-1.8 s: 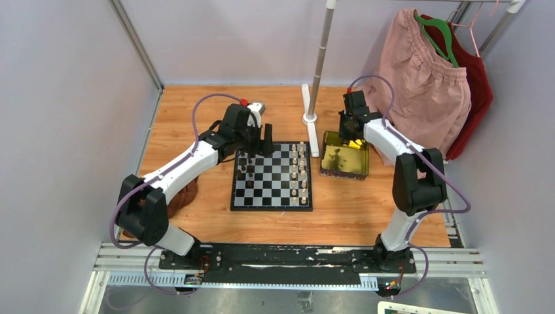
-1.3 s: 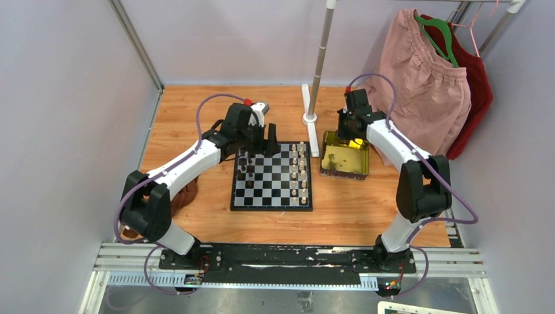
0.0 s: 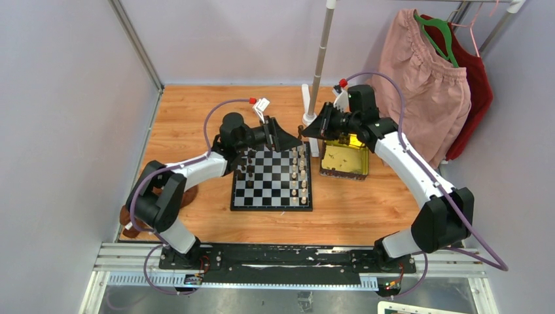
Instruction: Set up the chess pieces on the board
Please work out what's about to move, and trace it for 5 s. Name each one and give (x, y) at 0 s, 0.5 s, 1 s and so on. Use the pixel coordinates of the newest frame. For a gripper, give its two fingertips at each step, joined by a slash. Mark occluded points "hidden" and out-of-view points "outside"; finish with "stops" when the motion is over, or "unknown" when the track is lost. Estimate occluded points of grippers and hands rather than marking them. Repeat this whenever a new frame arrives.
dark chess piece: (300, 137) (297, 137) (296, 137) (295, 137) (295, 137) (294, 136) (294, 138) (293, 139) (293, 139) (286, 140) (267, 141)
left gripper: (302, 142)/(293, 146) (302, 141)/(295, 144) (300, 139)/(295, 142) (298, 137)/(294, 141) (297, 138)/(294, 141) (297, 140)/(293, 143) (297, 141)/(293, 143) (297, 141)/(293, 143) (296, 141)/(294, 143) (289, 145)/(287, 147) (270, 147)/(267, 148)
right gripper: (301, 132)/(303, 134) (297, 133)/(299, 135) (297, 132)/(299, 135) (296, 132)/(298, 134) (295, 132)/(297, 134) (295, 131)/(297, 134) (295, 133)/(297, 135) (294, 134)/(296, 137) stops

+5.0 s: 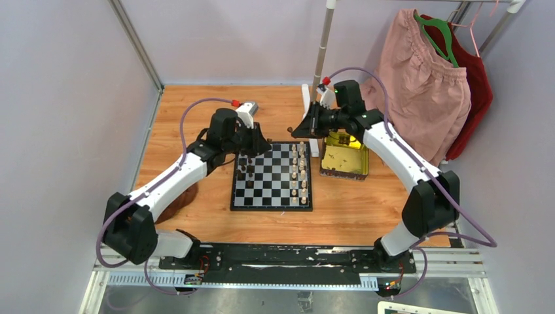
tall dark chess piece: (290, 131) (281, 150) (279, 164) (283, 171) (283, 176) stops
dark chess piece: (269, 141) (247, 142) (233, 143) (231, 142) (231, 142) (232, 141) (232, 141) (232, 141) (242, 144) (254, 148) (266, 152)
left gripper: (271, 147)/(269, 148) (250, 148)/(247, 150) (236, 149)/(234, 151) (236, 148)/(233, 150) (236, 148)/(233, 150) (237, 147)/(234, 149) (237, 147)/(234, 149) (237, 147)/(235, 148) (246, 149)/(243, 151) (256, 153)/(254, 154) (267, 156)/(264, 158)
right gripper: (290, 133)/(292, 135) (280, 149)/(283, 149) (276, 162)/(280, 160) (281, 170)/(284, 168) (281, 175)/(284, 173) (280, 175)/(284, 173) (278, 173)/(283, 171) (276, 172)/(283, 170) (274, 165)/(280, 163) (271, 156)/(276, 156) (268, 146)/(272, 149)

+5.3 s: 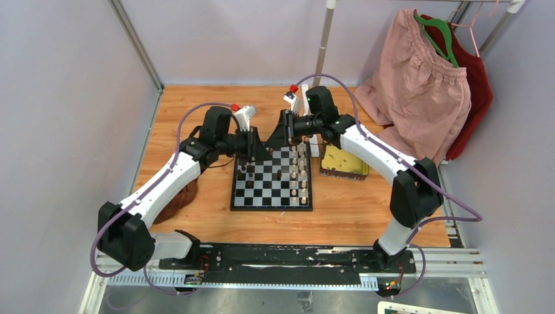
dark chess piece: (270, 152) (269, 151) (267, 149) (266, 148) (266, 145) (266, 138) (265, 134) stops
left gripper: (271, 156)/(269, 158) (271, 154)/(268, 157) (270, 153)/(265, 156) (270, 152)/(263, 155) (268, 148)/(261, 152) (265, 141)/(257, 146) (263, 135)/(256, 142) (264, 134)/(258, 140) (265, 134)/(260, 139) stops
right gripper: (265, 144)/(269, 147) (265, 145)/(269, 147) (265, 145)/(268, 147) (265, 146)/(268, 147) (266, 142)/(267, 144) (267, 133)/(268, 136) (266, 128)/(267, 131) (264, 129)/(266, 132) stops

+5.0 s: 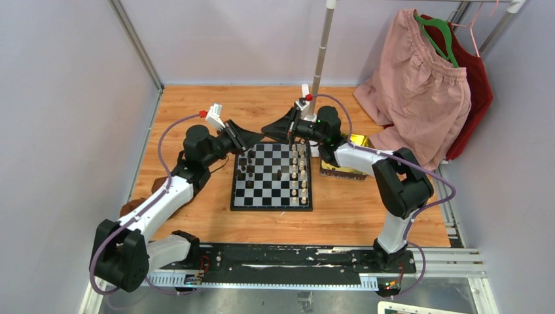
dark chess piece: (262, 134) (253, 141) (238, 164) (233, 189) (232, 204) (235, 202) stops
left gripper: (264, 135)/(261, 137) (253, 141)/(251, 143) (238, 162)/(235, 164) (233, 188)/(231, 190) (232, 203)/(229, 205) (236, 202)/(233, 203) (238, 202)/(234, 203) (239, 201)/(234, 202) (240, 200)/(233, 201) (241, 191)/(232, 193) (243, 183)/(231, 185)
right gripper: (261, 128)/(264, 133) (260, 126)/(266, 131) (266, 121)/(274, 126) (278, 133)/(287, 136) (287, 140)/(297, 142) (291, 139)/(301, 141) (294, 138)/(304, 140) (295, 140)/(306, 141) (299, 140)/(310, 142) (310, 145)/(320, 147) (322, 150)/(331, 151)

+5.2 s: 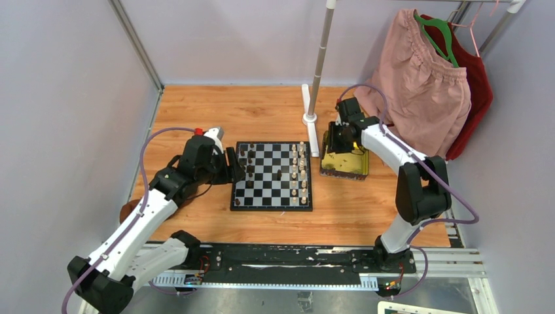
left gripper: (244, 179)/(231, 181) (244, 179)/(231, 181) (246, 177)/(233, 180) (248, 178)/(235, 181) (252, 174)/(239, 179) (256, 170)/(243, 176) (260, 166)/(248, 173) (264, 162)/(252, 171) (268, 159)/(256, 168) (261, 157)/(250, 168) (251, 158)/(241, 170)
right gripper: (327, 153)/(336, 154) (323, 162)/(332, 163) (321, 164)/(330, 166) (321, 162)/(330, 164) (314, 158)/(321, 160) (307, 154)/(313, 155) (300, 149)/(305, 151) (293, 145)/(297, 147) (286, 140)/(289, 142) (273, 151)/(276, 153) (261, 163)/(264, 166)

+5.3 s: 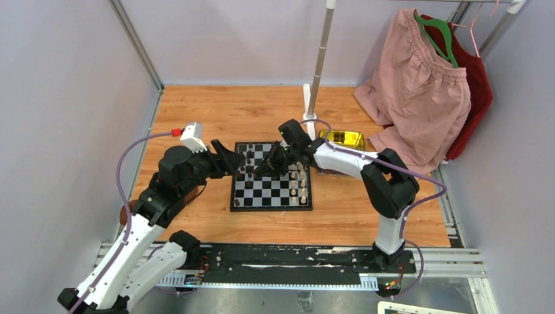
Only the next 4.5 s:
small dark chess pawn: (255, 173) (257, 182) (256, 187) (254, 186) (255, 186) (255, 186) hidden hidden hidden hidden
left gripper: (245, 158)/(236, 171) (245, 158)/(236, 171) (246, 158)/(236, 170) (245, 167)/(233, 176) (241, 181)/(228, 185) (234, 186)/(221, 187) (231, 189)/(217, 189) stops
right gripper: (254, 171)/(257, 173) (258, 175)/(263, 180) (258, 172)/(263, 179) (262, 163)/(269, 167) (271, 165)/(281, 165) (268, 177)/(277, 176) (260, 185)/(270, 184) (256, 189)/(264, 187) stops

